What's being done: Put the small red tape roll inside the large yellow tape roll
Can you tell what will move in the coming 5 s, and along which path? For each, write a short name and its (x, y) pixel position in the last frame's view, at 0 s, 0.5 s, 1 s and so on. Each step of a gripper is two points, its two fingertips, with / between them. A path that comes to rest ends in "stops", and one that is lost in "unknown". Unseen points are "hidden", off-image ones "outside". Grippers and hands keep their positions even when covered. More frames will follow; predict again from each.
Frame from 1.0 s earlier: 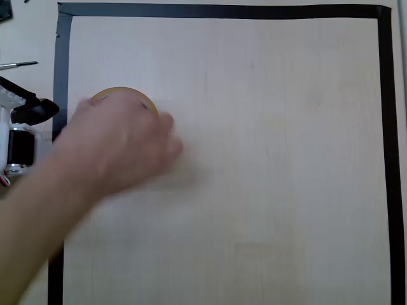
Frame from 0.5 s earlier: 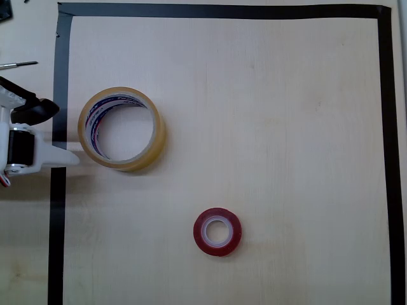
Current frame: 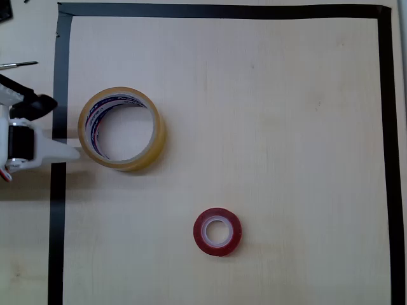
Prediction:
small red tape roll: (218, 232) (218, 232) (218, 232) (218, 232) (218, 232) (218, 232) (218, 232) (218, 232) (215, 230) (211, 227) (197, 198)
gripper: (76, 156)/(77, 156) (75, 140)/(77, 140) (79, 153)/(79, 153) (150, 157)/(150, 157) (194, 206)/(194, 206) (205, 212)/(215, 214) (190, 225)/(219, 233) (183, 229)/(212, 237) (186, 222)/(216, 229) (183, 220)/(192, 222) (207, 236)/(215, 238)

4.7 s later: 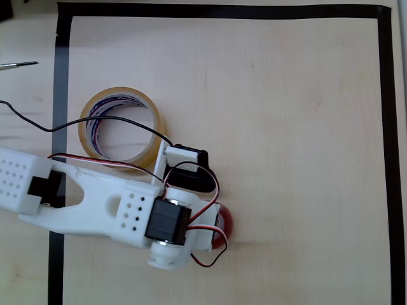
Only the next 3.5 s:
small red tape roll: (209, 226) (188, 179) (145, 139) (120, 119) (126, 123) (132, 129) stops
gripper: (190, 222)/(198, 224) (199, 221)/(208, 223) (107, 133)/(117, 131) (98, 125)/(106, 123) (97, 125)/(121, 119) (107, 121)/(138, 112) (47, 136)/(48, 136) (63, 157)/(63, 157)

